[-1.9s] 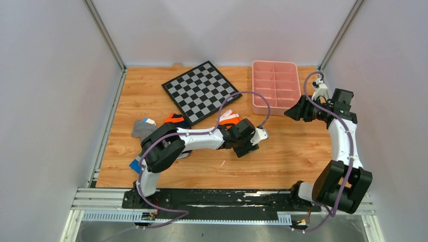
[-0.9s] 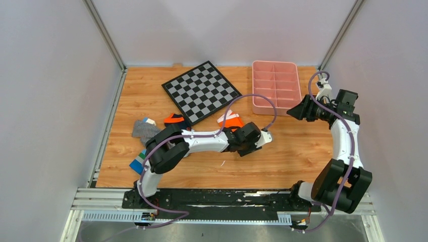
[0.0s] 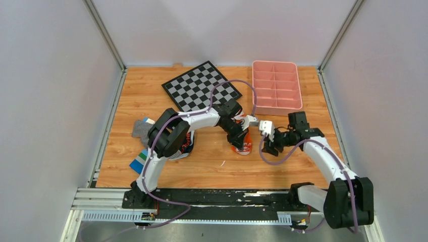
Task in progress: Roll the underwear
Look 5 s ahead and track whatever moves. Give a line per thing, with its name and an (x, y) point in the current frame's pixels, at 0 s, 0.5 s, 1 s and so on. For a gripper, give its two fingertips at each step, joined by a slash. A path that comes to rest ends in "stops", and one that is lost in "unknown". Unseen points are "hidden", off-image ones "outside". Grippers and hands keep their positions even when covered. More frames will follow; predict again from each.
robot's left gripper: (243, 151)/(243, 151) (242, 154)/(242, 154) (242, 154)/(242, 154) (243, 154)/(243, 154) (241, 153)/(242, 154) (215, 131)/(219, 134) (232, 142)/(231, 150) (237, 148)/(235, 155) (241, 149)/(238, 157) (240, 147)/(238, 153) (238, 152)/(238, 152)
robot's right gripper: (262, 150)/(263, 140) (253, 158)/(251, 145) (247, 156)/(246, 144) (244, 157)/(243, 148) (243, 151)/(243, 151) (242, 147)/(242, 147) (242, 146)/(243, 146) (242, 147)/(243, 146) (242, 147)/(243, 146) (242, 147)/(243, 146) (244, 145)/(246, 143)

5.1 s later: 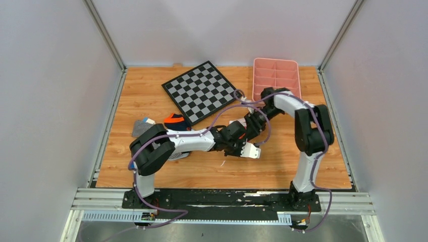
orange underwear with white waistband: (239, 137) (240, 147) (239, 147) (238, 146) (237, 147) (236, 146) (235, 145) hidden hidden hidden hidden
robot's left gripper: (238, 153)/(238, 153) (238, 160)/(238, 160) (239, 159)/(239, 159) (240, 159)/(240, 159) (239, 158)/(240, 158) (212, 124)/(215, 125) (208, 106)/(211, 112) (234, 152)/(232, 159) (233, 152)/(231, 159) (234, 150)/(233, 158) (238, 152)/(236, 159)
robot's right gripper: (246, 140)/(249, 137) (270, 124)/(276, 115) (251, 159)/(250, 148) (244, 164)/(242, 155) (242, 159)/(242, 158) (239, 159)/(238, 158) (239, 154)/(239, 154) stops

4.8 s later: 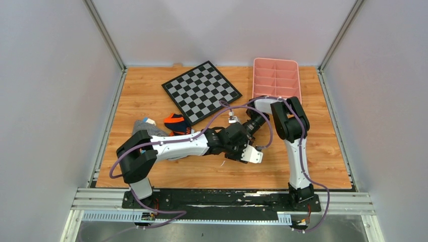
robot's left gripper: (241, 148)/(239, 156) (236, 151)/(234, 158) (234, 150)/(233, 157) (234, 153)/(234, 153) (236, 149)/(236, 149) (237, 150)/(237, 150) (238, 151)/(238, 151) (238, 152)/(238, 152) (227, 134)/(229, 137) (216, 108)/(219, 115) (233, 141)/(232, 149)
robot's right gripper: (239, 153)/(239, 154) (239, 153)/(239, 154) (239, 153)/(239, 153) (239, 152)/(240, 153) (259, 116)/(265, 106) (250, 144)/(251, 136) (242, 155)/(241, 144) (240, 154)/(240, 151) (239, 152)/(239, 150) (238, 149)/(238, 148) (238, 148)/(238, 148)

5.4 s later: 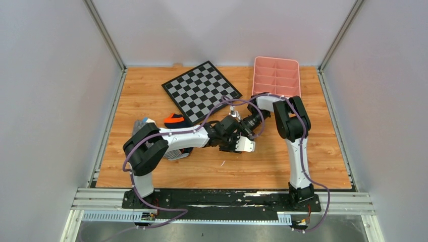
robot's left gripper: (233, 142)/(232, 149) (233, 150)/(233, 150) (234, 148)/(234, 148) (235, 146)/(235, 146) (236, 147)/(236, 147) (234, 146)/(235, 147) (210, 107)/(214, 112) (206, 91)/(210, 100) (228, 140)/(226, 148) (229, 140)/(228, 147) (230, 145)/(230, 145)
robot's right gripper: (238, 148)/(239, 148) (241, 144)/(245, 141) (277, 106)/(291, 93) (251, 147)/(252, 135) (245, 151)/(244, 140) (240, 144)/(240, 143) (236, 144)/(236, 142) (235, 141)/(236, 141) stops

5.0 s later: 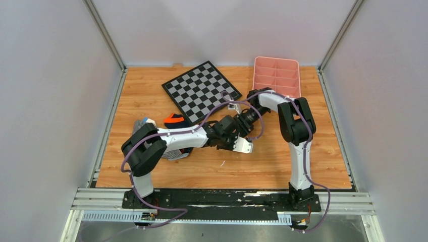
robot's left gripper: (229, 144)/(229, 144) (231, 146)/(231, 146) (234, 142)/(234, 142) (235, 144)/(235, 144) (235, 143)/(235, 143) (220, 124)/(223, 126) (201, 124)/(206, 134) (225, 122)/(227, 140) (215, 114)/(218, 128) (229, 122)/(228, 136) (232, 130)/(232, 132)
robot's right gripper: (236, 142)/(238, 140) (266, 111)/(271, 103) (263, 147)/(265, 135) (245, 150)/(241, 138) (240, 145)/(237, 139) (237, 138)/(236, 135) stops

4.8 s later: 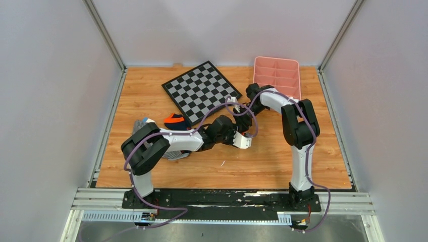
orange underwear with white waistband: hidden hidden (240, 133) (241, 130) (241, 129) (241, 129) (244, 123) (252, 106) (255, 96) (251, 97) (241, 105)
robot's left gripper: (233, 125)/(232, 134) (233, 131)/(233, 131) (234, 132)/(234, 132) (237, 130)/(237, 130) (238, 131)/(238, 131) (238, 131)/(238, 131) (236, 128)/(236, 131) (199, 93)/(205, 100) (195, 105)/(200, 114) (194, 107)/(202, 115) (196, 112)/(204, 120)
robot's right gripper: (236, 136)/(236, 134) (240, 137)/(241, 130) (278, 107)/(285, 98) (259, 143)/(260, 130) (246, 141)/(243, 128) (243, 140)/(240, 127) (240, 130)/(239, 129) (252, 107)/(252, 105) (266, 86)/(266, 84) (259, 91)/(260, 89) (247, 117)/(247, 115)

